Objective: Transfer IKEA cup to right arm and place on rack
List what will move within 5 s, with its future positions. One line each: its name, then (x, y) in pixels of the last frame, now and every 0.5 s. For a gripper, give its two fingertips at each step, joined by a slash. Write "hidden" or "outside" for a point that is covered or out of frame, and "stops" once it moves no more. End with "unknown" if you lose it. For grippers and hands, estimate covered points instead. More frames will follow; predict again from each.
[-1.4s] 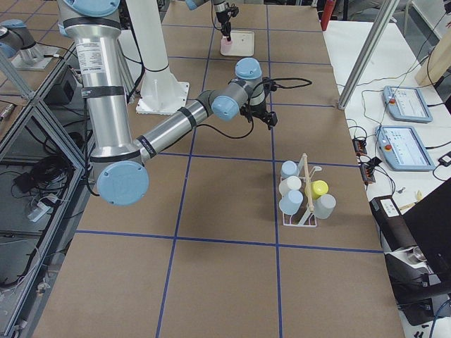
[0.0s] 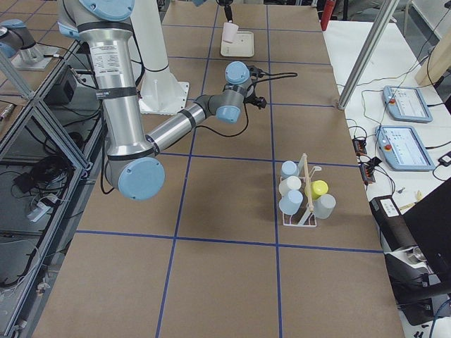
pale pink cup: (230, 32) (230, 33) (231, 33) (231, 36) (229, 42) (229, 45) (228, 47) (228, 49) (228, 49) (228, 49) (233, 54)
robot's left gripper: (234, 30)/(234, 29) (232, 24)/(232, 24) (233, 31)/(233, 31) (233, 38)/(233, 37) (232, 44)/(232, 44) (230, 47)/(230, 47) (230, 49)/(230, 49) (230, 50)/(230, 50) (230, 50)/(230, 50) (230, 50)/(230, 50) (230, 49)/(231, 44)
robot's right gripper: (243, 103)/(261, 108) (230, 84)/(247, 89) (220, 67)/(237, 71) (216, 62)/(233, 66) (216, 60)/(232, 64) (216, 59)/(232, 63) (216, 59)/(232, 62) stops

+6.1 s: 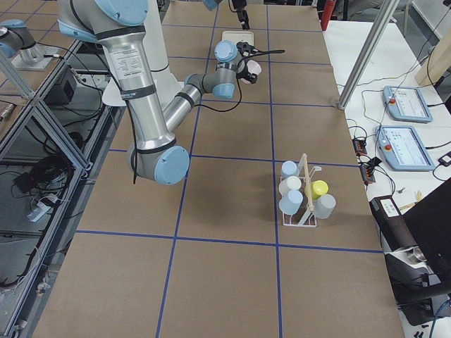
pale pink cup: (251, 70) (266, 90) (282, 108) (299, 121) (316, 134) (327, 147) (330, 159) (329, 161) (328, 163) (324, 165) (322, 166)
robot's left gripper: (249, 30)/(246, 29) (249, 22)/(244, 23) (249, 15)/(243, 18) stops
robot's right gripper: (241, 78)/(252, 82) (259, 94)/(270, 99) (280, 111)/(294, 111) (303, 126)/(317, 116) (319, 139)/(331, 129) (327, 152)/(339, 142) (330, 165)/(342, 155) (331, 168)/(342, 158) (328, 169)/(339, 159) (324, 171)/(335, 161) (322, 171)/(332, 161)

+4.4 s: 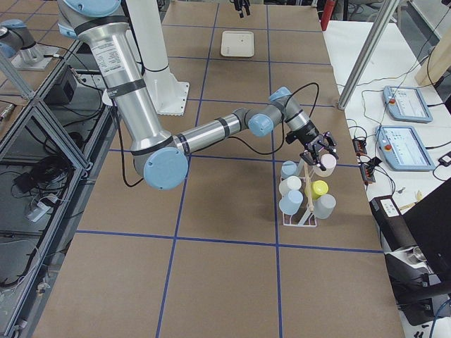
pale pink cup: (325, 165) (322, 166) (322, 166) (321, 167) (319, 169) (317, 171) stops
robot's left gripper: (250, 15)/(243, 17) (250, 15)/(243, 18) (250, 15)/(243, 18) (250, 16)/(243, 18) (250, 16)/(243, 18) (249, 15)/(243, 18) (249, 15)/(243, 17) (249, 15)/(243, 17) (250, 12)/(244, 16) (252, 1)/(245, 7) outside
robot's right gripper: (325, 170)/(336, 160) (322, 171)/(333, 161) (321, 171)/(332, 161) (322, 170)/(332, 160) (318, 169)/(333, 155) (323, 165)/(340, 150) (310, 181)/(336, 175) (280, 202)/(305, 209) (247, 221)/(258, 240) (229, 227)/(234, 250) (223, 220)/(224, 244)

